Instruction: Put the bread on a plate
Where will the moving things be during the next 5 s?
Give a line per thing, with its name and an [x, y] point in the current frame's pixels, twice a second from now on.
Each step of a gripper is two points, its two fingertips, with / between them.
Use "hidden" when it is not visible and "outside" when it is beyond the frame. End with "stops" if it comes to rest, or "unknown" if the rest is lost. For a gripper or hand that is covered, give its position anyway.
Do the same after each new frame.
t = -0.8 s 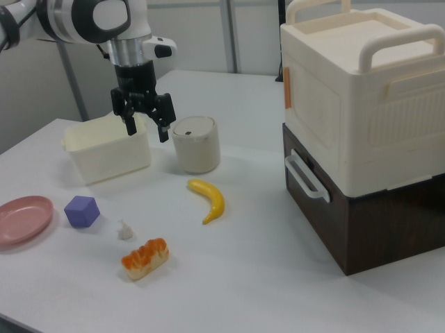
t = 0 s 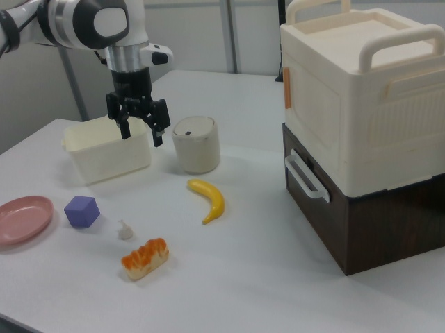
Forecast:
orange-topped bread loaf: [145, 259] [145, 259] [145, 259] [145, 259] [144, 251] [142, 243] [118, 227] [48, 195] [24, 209] [22, 218] [22, 218]
black robot gripper: [126, 138]/[158, 146] [127, 166]/[155, 175] [127, 194]/[153, 204] [128, 221]/[150, 233] [131, 225]/[149, 235] [134, 228]/[148, 235] [113, 219]/[124, 224] [43, 188]/[53, 192] [6, 188]/[21, 195] [38, 165]/[59, 173] [83, 135]/[110, 142]

